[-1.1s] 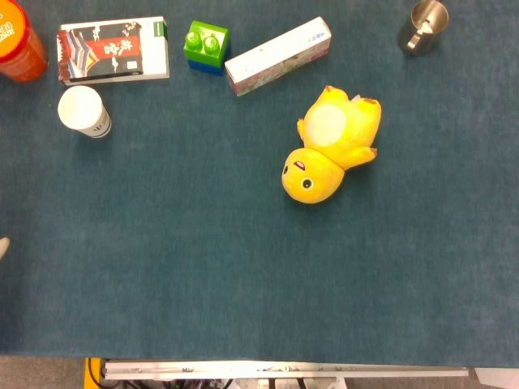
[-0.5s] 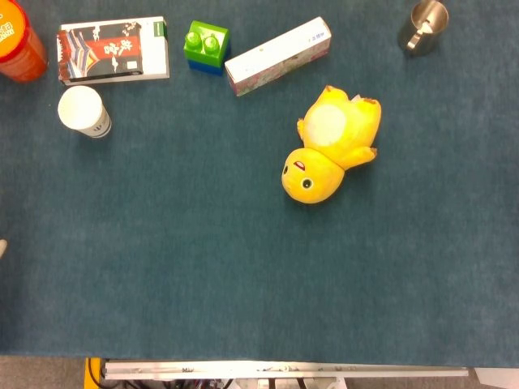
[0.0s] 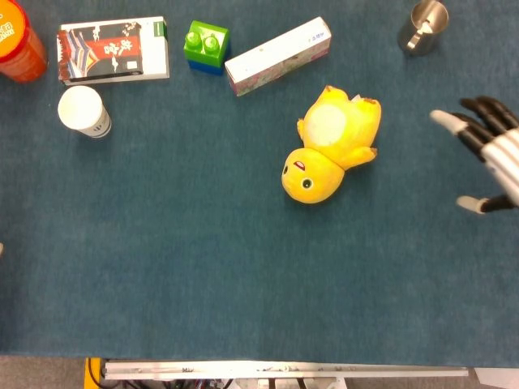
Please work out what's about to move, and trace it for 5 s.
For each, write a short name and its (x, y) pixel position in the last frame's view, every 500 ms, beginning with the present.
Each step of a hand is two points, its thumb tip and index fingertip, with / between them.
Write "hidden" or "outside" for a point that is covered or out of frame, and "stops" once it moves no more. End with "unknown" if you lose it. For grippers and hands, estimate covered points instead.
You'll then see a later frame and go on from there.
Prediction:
left robot hand: (1, 245)/(0, 191) (0, 247)/(0, 194) outside outside outside outside outside outside outside outside (11, 239)/(0, 185)
right robot hand: (459, 201)/(432, 114) (364, 187)/(352, 102) (315, 176)/(301, 102) (289, 173)/(276, 105) (288, 170)/(278, 105) (294, 167)/(286, 101) (286, 173)/(275, 109) (309, 163)/(300, 95) (364, 158)/(354, 76) (473, 163)/(476, 66) outside

